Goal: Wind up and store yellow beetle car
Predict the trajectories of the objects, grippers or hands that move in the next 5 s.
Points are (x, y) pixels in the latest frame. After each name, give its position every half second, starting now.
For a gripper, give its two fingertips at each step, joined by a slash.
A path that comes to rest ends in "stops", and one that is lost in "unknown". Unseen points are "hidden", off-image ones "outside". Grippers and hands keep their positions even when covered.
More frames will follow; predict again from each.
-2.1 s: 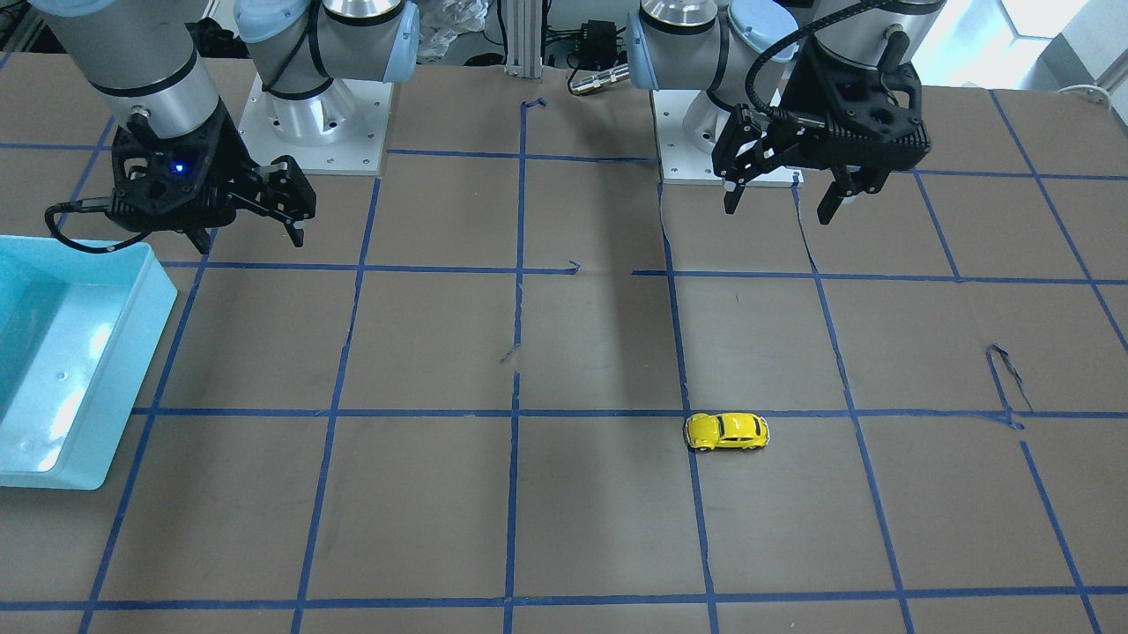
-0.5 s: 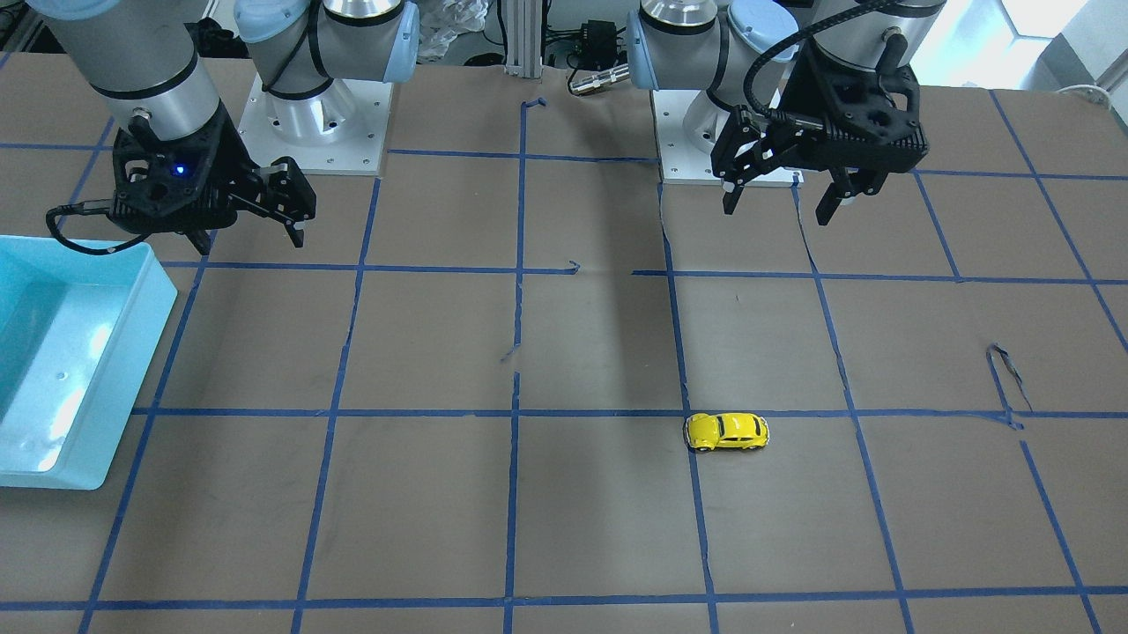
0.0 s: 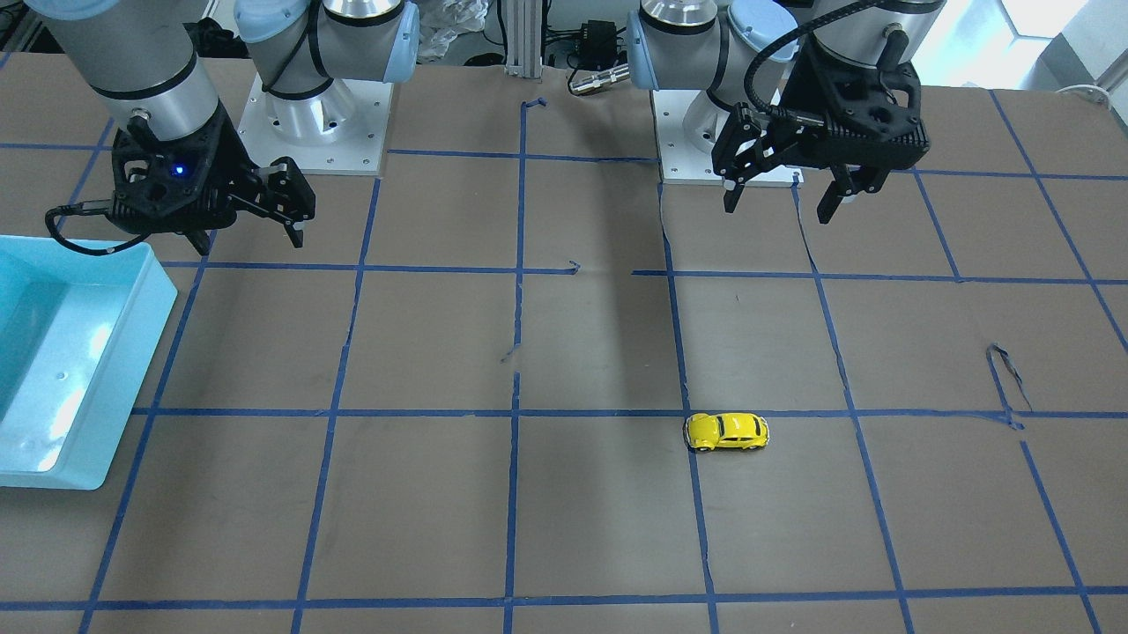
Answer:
robot's left gripper: (816, 218)/(730, 208) (816, 218)/(731, 208) (816, 218)/(731, 208) (808, 271)/(727, 247) (775, 377)/(719, 324) (739, 425)/(721, 360) (737, 453)/(727, 390) (739, 464)/(728, 404) (741, 462)/(730, 406) (738, 457)/(728, 405) (731, 447)/(725, 409)

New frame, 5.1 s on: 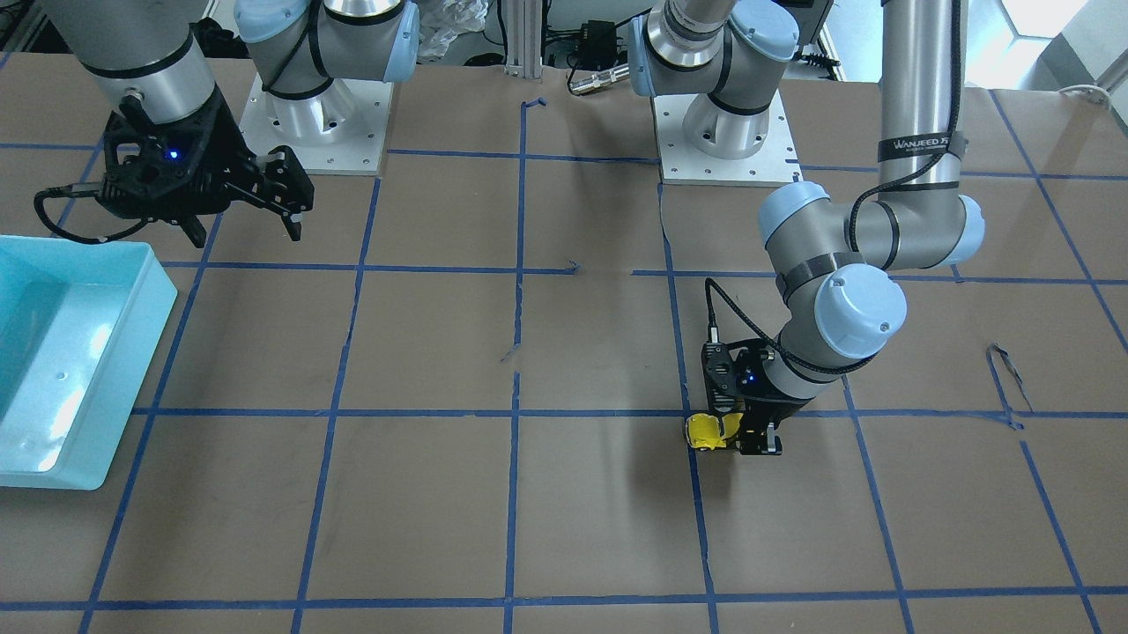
yellow beetle toy car: (726, 432) (728, 432) (737, 433) (753, 434) (770, 435) (786, 435) (795, 435) (801, 435) (767, 434) (648, 433) (510, 433)
robot's left gripper: (731, 445)/(725, 412) (730, 443)/(726, 417) (737, 445)/(733, 419) (753, 446)/(748, 420) (774, 447)/(769, 421) (794, 447)/(789, 421) (807, 446)/(802, 420) (812, 446)/(807, 420) (818, 458)/(807, 406) (822, 462)/(809, 402) (823, 456)/(808, 395)

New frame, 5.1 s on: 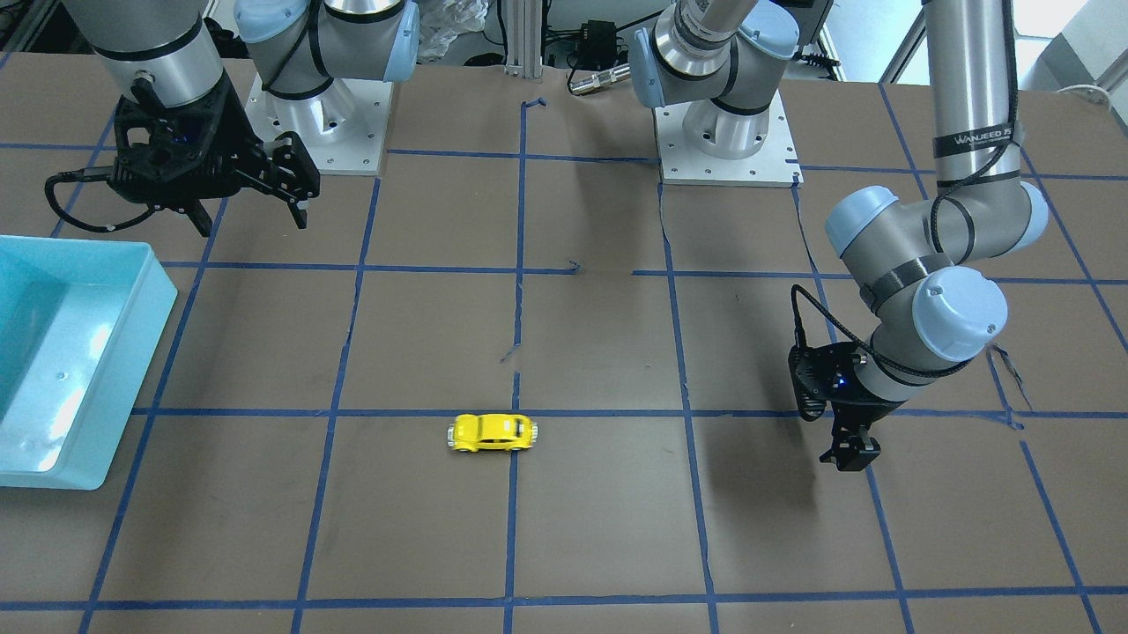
yellow beetle toy car: (492, 433) (384, 434) (276, 436) (168, 437) (167, 437) (167, 437) (167, 437) (167, 437) (167, 437) (165, 438) (159, 442)
robot's left gripper: (823, 454)/(806, 393) (804, 406)/(761, 348) (797, 306)/(721, 267) (791, 222)/(708, 194) (794, 210)/(710, 185) (802, 228)/(717, 221) (802, 225)/(717, 224) (799, 220)/(715, 220) (794, 213)/(711, 213) stops
robot's right gripper: (299, 222)/(213, 229) (299, 222)/(212, 229) (299, 222)/(212, 229) (296, 226)/(210, 235) (273, 244)/(189, 261) (237, 295)/(164, 332) (197, 334)/(149, 390) (164, 378)/(129, 438) (172, 392)/(143, 453) (178, 405)/(152, 466) (171, 420)/(158, 458)

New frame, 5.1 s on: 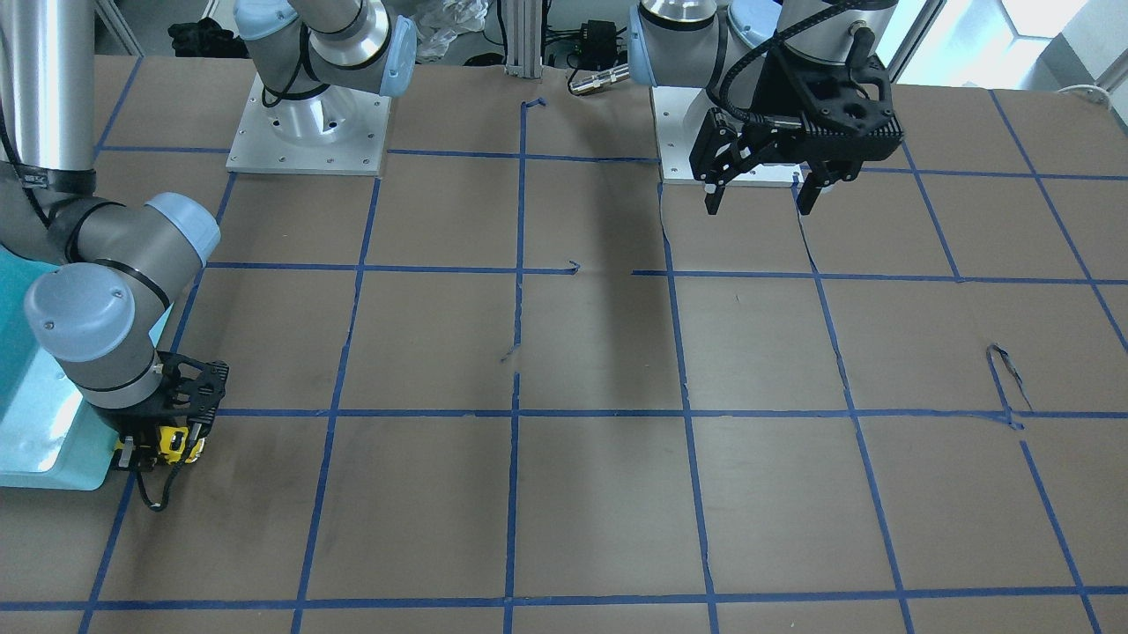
yellow beetle toy car: (159, 442) (159, 430) (165, 411) (131, 394) (88, 378) (46, 362) (51, 362) (68, 366) stops
robot's left gripper: (796, 210)/(713, 210) (795, 209)/(712, 208) (784, 202)/(704, 201) (788, 206)/(708, 206) (812, 213)/(726, 214) (807, 228)/(721, 228) stops
robot's right gripper: (169, 424)/(158, 455) (170, 424)/(159, 455) (193, 409)/(185, 442) (76, 356)/(61, 392) outside (26, 335)/(12, 367) (60, 336)/(48, 366) (52, 322)/(30, 370) (35, 268)/outside (73, 207)/outside (176, 202)/(85, 198)

